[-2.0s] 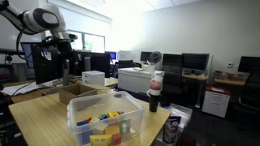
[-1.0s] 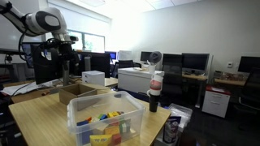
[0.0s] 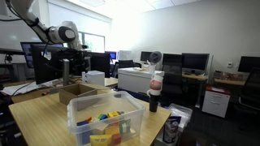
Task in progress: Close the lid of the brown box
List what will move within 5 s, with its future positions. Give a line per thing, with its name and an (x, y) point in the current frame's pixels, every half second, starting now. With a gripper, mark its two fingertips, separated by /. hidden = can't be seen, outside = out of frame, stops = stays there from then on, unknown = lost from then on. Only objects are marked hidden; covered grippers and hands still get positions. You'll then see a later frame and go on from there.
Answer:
gripper: (86, 73)/(77, 73) (90, 74)/(82, 74) (95, 75)/(86, 75) (99, 77)/(91, 76) (102, 79)/(94, 78) (105, 80)/(96, 80) (106, 82)/(98, 81) (106, 84)/(98, 83) (107, 86)/(99, 85) (106, 88)/(101, 87) (101, 84)/(100, 84)

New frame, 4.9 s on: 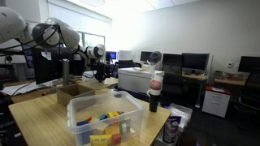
brown cardboard box: (79, 94) (78, 94) (78, 93) (78, 94) (78, 94) (78, 94) (77, 95) (73, 95) (73, 95) (62, 97) (60, 97)
gripper: (102, 85)/(100, 85) (99, 81)/(98, 81) (100, 79)/(100, 79) (99, 77)/(99, 77) (101, 80)/(101, 80) (102, 84)/(102, 84) (99, 87)/(99, 86) (95, 82)/(95, 82) (94, 78)/(94, 78) (83, 80)/(83, 80) (79, 77)/(79, 77)

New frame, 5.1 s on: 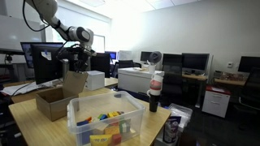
brown cardboard box: (60, 97) (59, 97) (58, 99) (57, 101) (57, 102) (57, 103) (57, 103) (57, 103) (57, 104) (59, 103) (61, 103)
gripper: (79, 76)/(78, 76) (73, 77)/(73, 77) (66, 80)/(66, 80) (63, 83)/(63, 83) (63, 90)/(63, 90) (63, 92)/(63, 92) (61, 91)/(61, 91) (59, 92)/(58, 92) (56, 94)/(56, 94) (59, 96)/(59, 96) (62, 95)/(62, 95)

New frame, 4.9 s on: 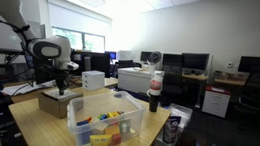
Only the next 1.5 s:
gripper: (62, 95)/(62, 95) (65, 92)/(65, 92) (69, 88)/(69, 88) (74, 80)/(71, 79)

